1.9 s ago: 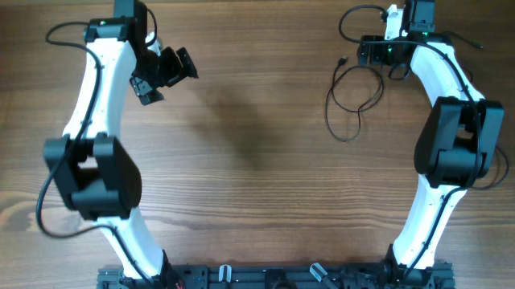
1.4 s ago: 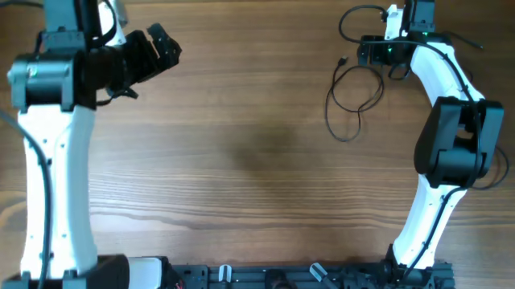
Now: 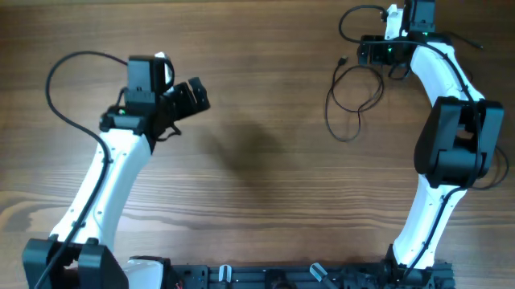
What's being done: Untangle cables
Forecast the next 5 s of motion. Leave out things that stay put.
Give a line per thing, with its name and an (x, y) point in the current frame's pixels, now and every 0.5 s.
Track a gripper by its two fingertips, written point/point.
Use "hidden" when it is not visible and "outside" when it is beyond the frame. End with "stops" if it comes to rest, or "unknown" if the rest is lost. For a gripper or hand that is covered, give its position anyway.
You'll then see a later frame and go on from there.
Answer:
robot's left gripper: (168, 104)/(204, 91) (174, 142)/(207, 132) (170, 157)/(203, 152) (165, 177)/(198, 172) (153, 172)/(189, 166) (135, 153)/(179, 154) stops
robot's right gripper: (358, 51)/(391, 52) (358, 51)/(391, 52) (358, 51)/(391, 52) (358, 51)/(391, 52) (358, 51)/(391, 52) (358, 51)/(391, 52) (358, 51)/(391, 52) (358, 51)/(391, 52) (358, 51)/(391, 52) (358, 50)/(392, 51) outside

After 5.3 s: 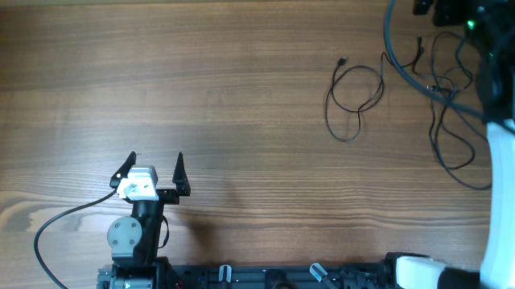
robot's right gripper: outside (431, 2)/outside (404, 55)/(459, 52) (367, 174)/(408, 173) (358, 192)/(397, 191) (357, 193)/(396, 191) (362, 186)/(403, 182) (384, 143)/(437, 137) (374, 147)/(422, 140) (367, 150)/(413, 143) (380, 145)/(424, 147)

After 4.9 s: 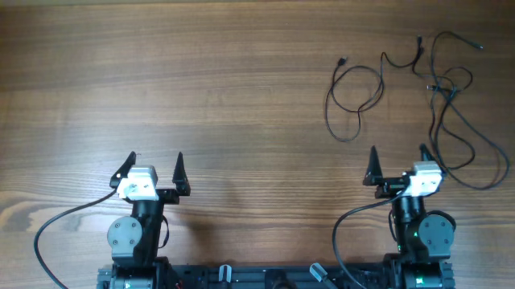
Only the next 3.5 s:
robot's right gripper: (374, 147)/(420, 145) (388, 143)/(431, 149) stops

